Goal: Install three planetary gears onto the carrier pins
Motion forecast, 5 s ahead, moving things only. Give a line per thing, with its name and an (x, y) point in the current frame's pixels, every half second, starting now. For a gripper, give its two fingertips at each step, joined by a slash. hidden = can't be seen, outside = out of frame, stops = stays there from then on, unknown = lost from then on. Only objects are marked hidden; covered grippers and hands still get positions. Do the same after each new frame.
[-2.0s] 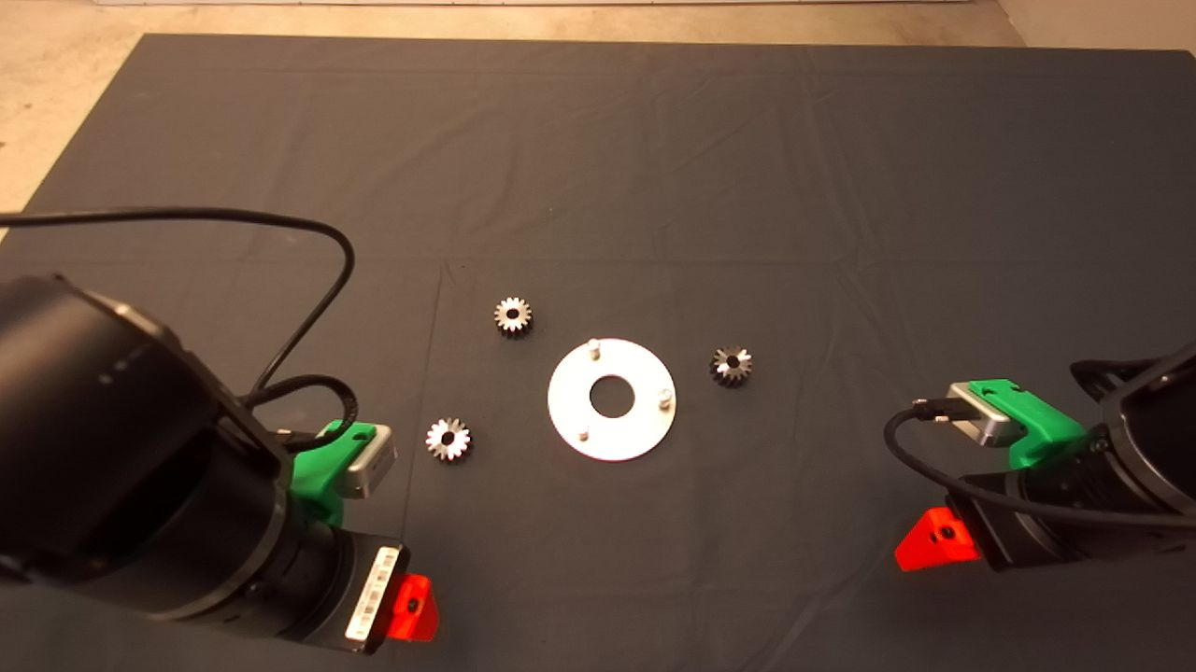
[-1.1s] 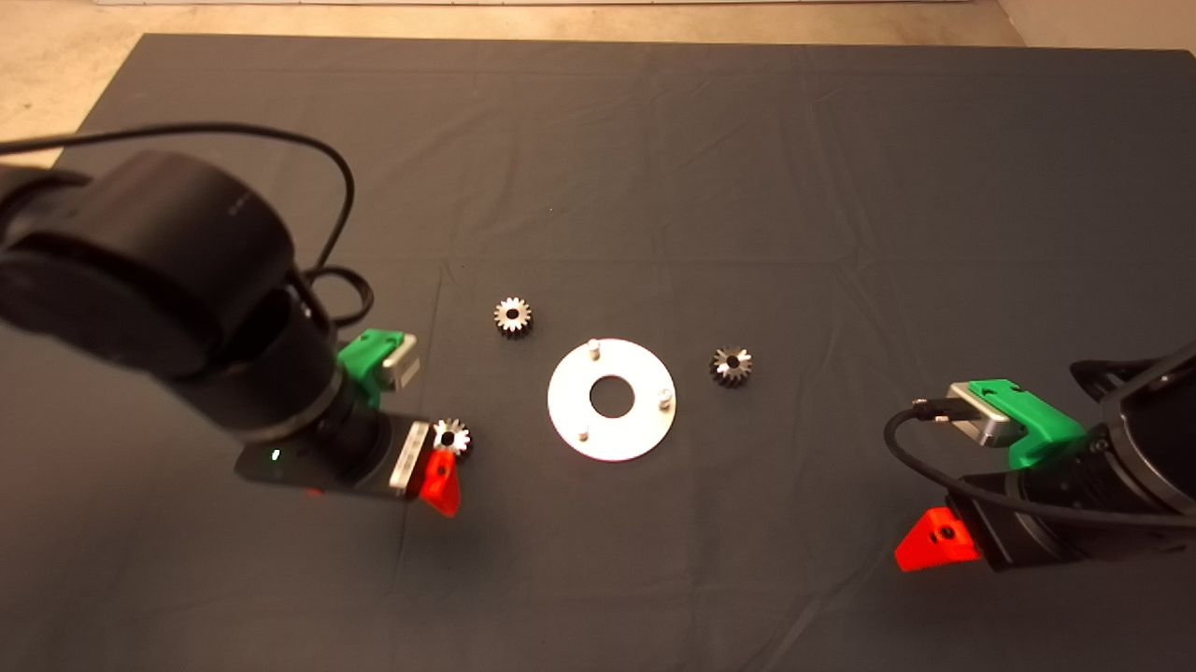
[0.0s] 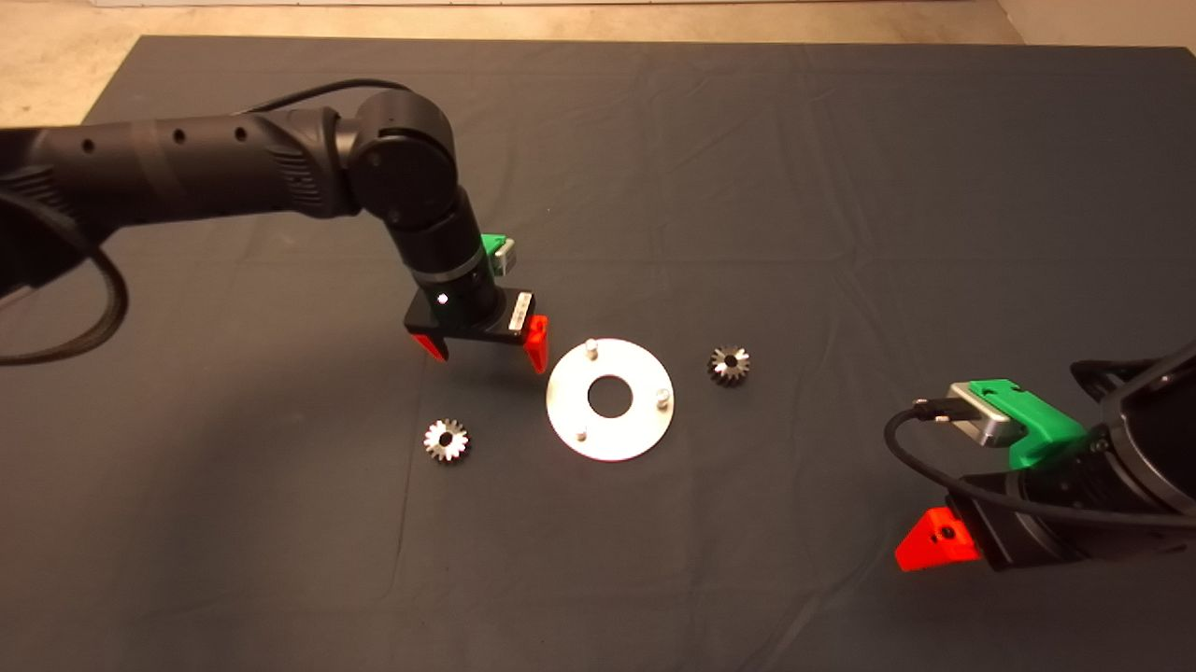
robot's left gripper: (450, 362)/(533, 366) (466, 329)/(544, 330) (476, 314)/(551, 315) (474, 315)/(548, 317) (482, 309)/(553, 314) (485, 310)/(548, 315) (482, 324)/(541, 330) (483, 325)/(542, 331) (494, 328)/(553, 338) (497, 318)/(555, 330) (494, 315)/(553, 327)

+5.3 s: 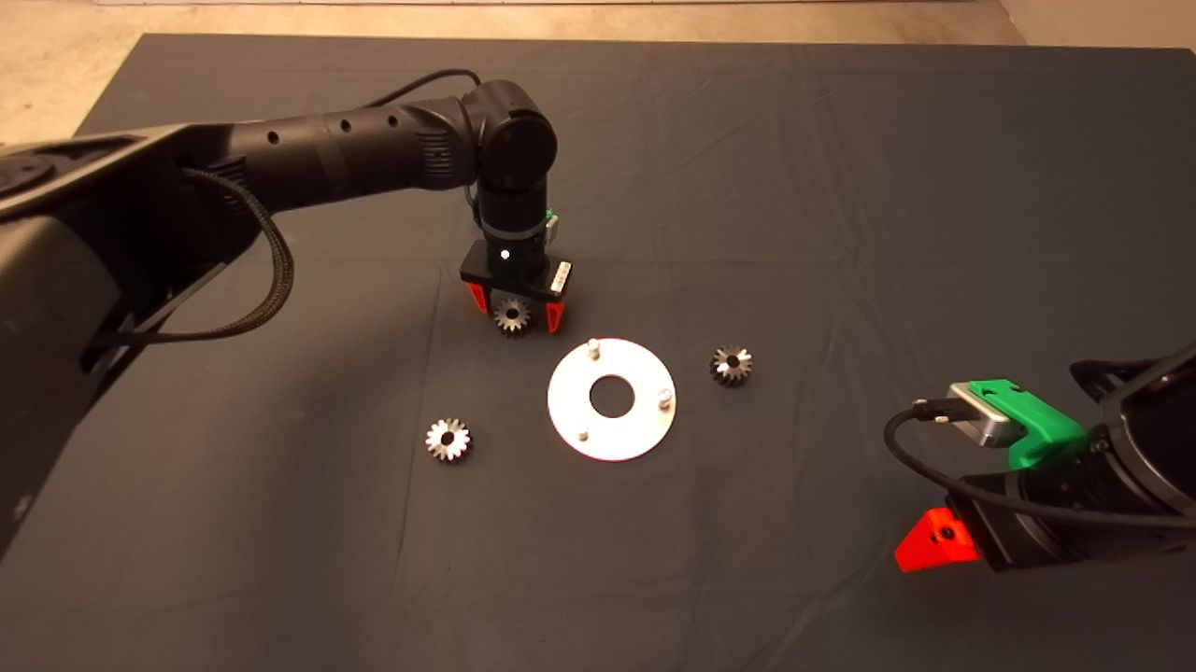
small silver gear: (512, 317) (512, 317) (509, 317) (505, 315) (503, 315) (503, 315) (498, 319) (498, 320) (518, 321) (535, 316) (557, 323)
robot's left gripper: (496, 316)/(550, 326) (484, 316)/(532, 323) (489, 316)/(529, 323) (493, 318)/(525, 323) (495, 320)/(523, 323) (495, 320)/(522, 323) (486, 322)/(511, 324) (489, 316)/(514, 317) (511, 323)/(538, 325) (529, 317)/(555, 320) (565, 326)/(592, 330)
robot's right gripper: (910, 561)/(1026, 553) (910, 561)/(1026, 553) (910, 561)/(1026, 553) (910, 561)/(1026, 553) (910, 561)/(1026, 553) (910, 561)/(1026, 553) (910, 561)/(1025, 553) (910, 561)/(1025, 553) (911, 561)/(1027, 553) (935, 552)/(1056, 555) (939, 551)/(1061, 556)

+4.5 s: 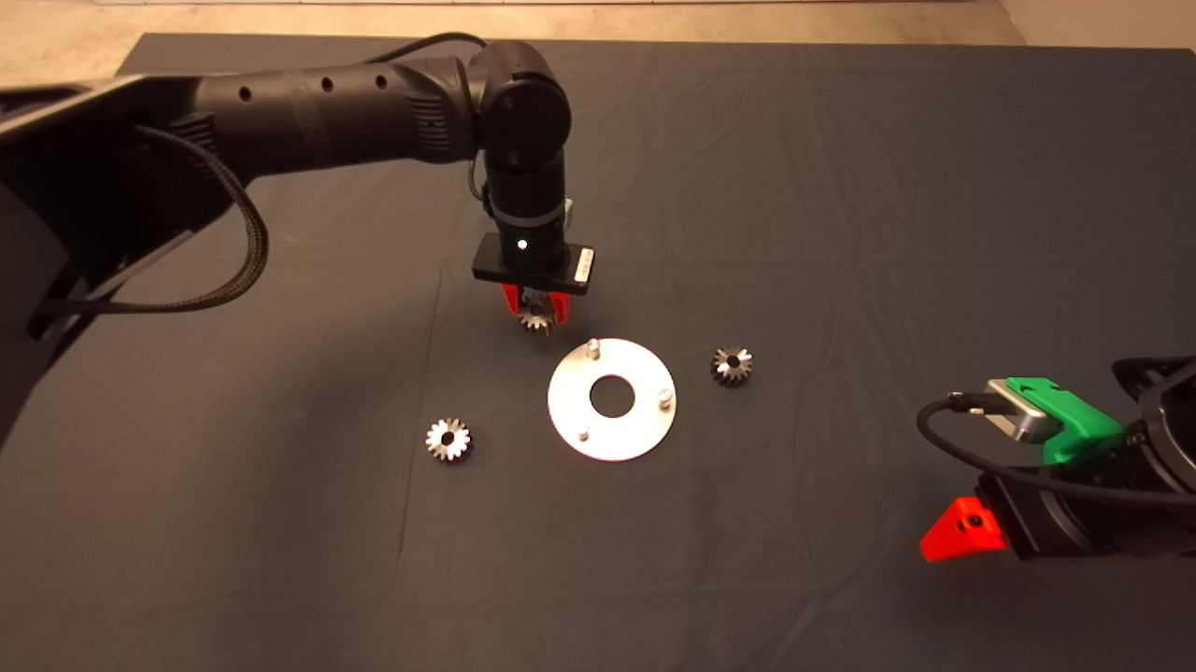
small silver gear: (536, 315) (559, 324) (581, 332) (580, 331) (579, 332) (582, 341) (584, 353) (585, 355) (587, 356) (587, 352) (587, 346)
robot's left gripper: (531, 318)/(557, 321) (566, 326)/(593, 330) (574, 328)/(601, 333) (573, 326)/(600, 330) (573, 327)/(600, 331) (575, 334)/(602, 338) (577, 352)/(603, 356) (577, 351)/(603, 355) (579, 351)/(605, 355) (579, 347)/(605, 352) (579, 338)/(606, 343)

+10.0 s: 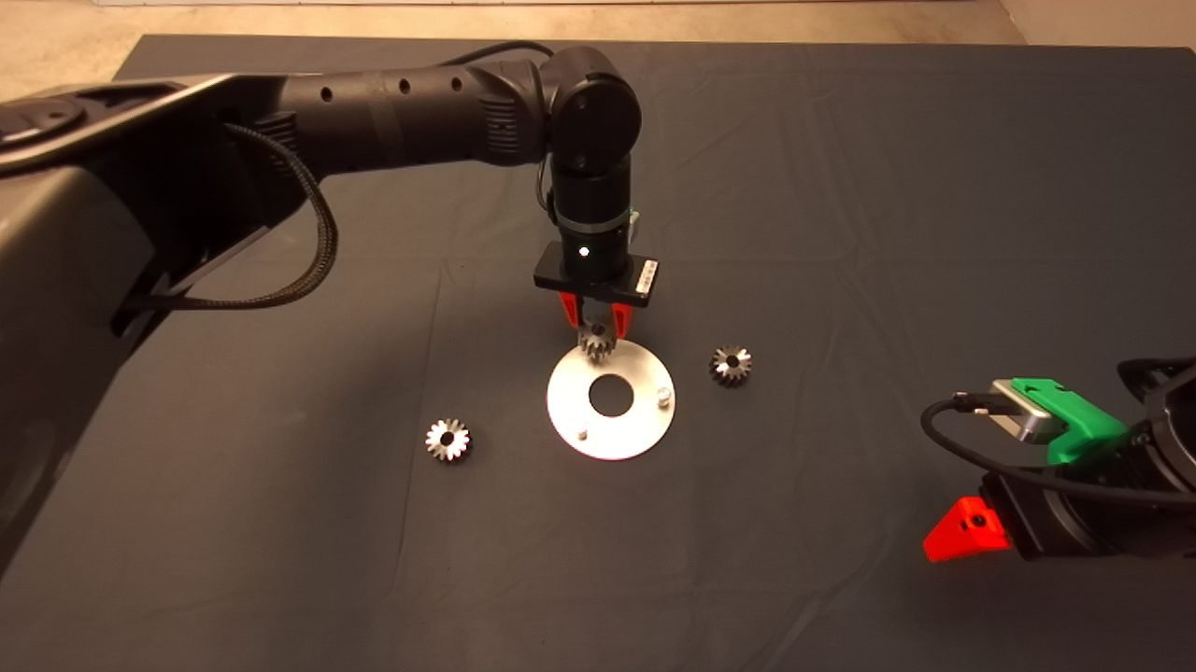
robot's left gripper: (587, 329)/(618, 334) (585, 330)/(616, 335) (583, 336)/(614, 341) (576, 338)/(608, 344) (564, 337)/(602, 344) (474, 348)/(524, 353) (431, 368)/(492, 369) (411, 384)/(483, 380) (391, 400)/(473, 393) (392, 416)/(472, 410) (396, 443)/(475, 436)

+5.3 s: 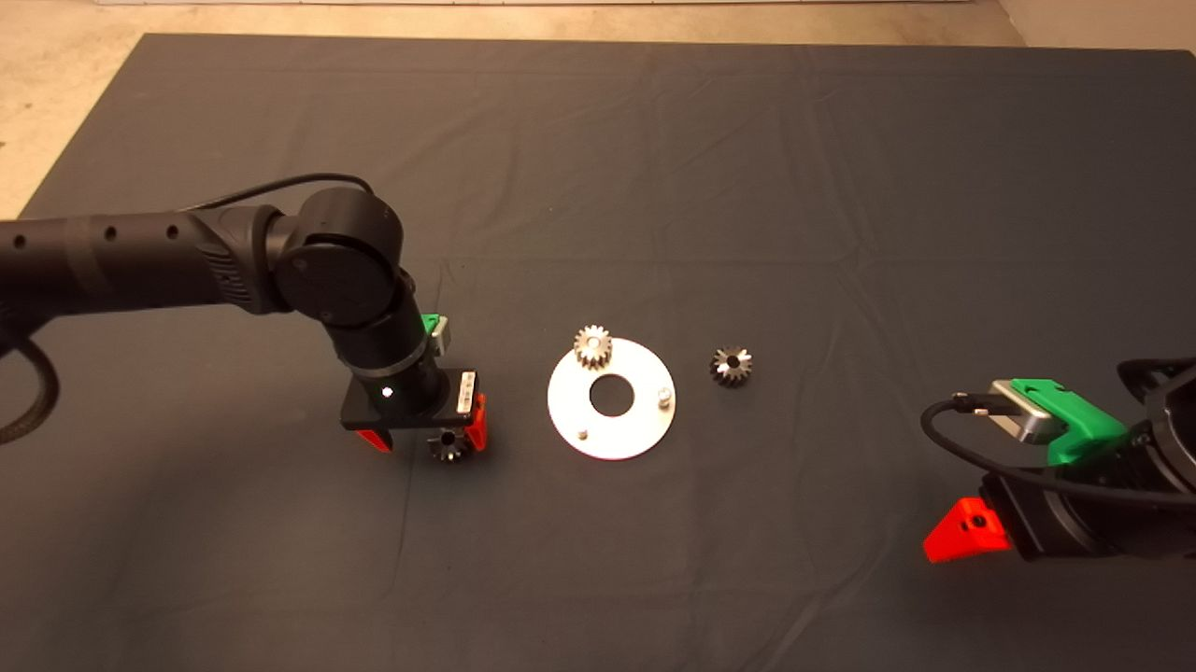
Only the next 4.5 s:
robot's left gripper: (397, 453)/(475, 445) (405, 448)/(482, 441) (412, 459)/(487, 452) (415, 454)/(487, 448) (420, 452)/(482, 447) (423, 448)/(480, 444) (427, 458)/(479, 454) (428, 455)/(479, 452) (441, 456)/(484, 456) (447, 456)/(482, 456)

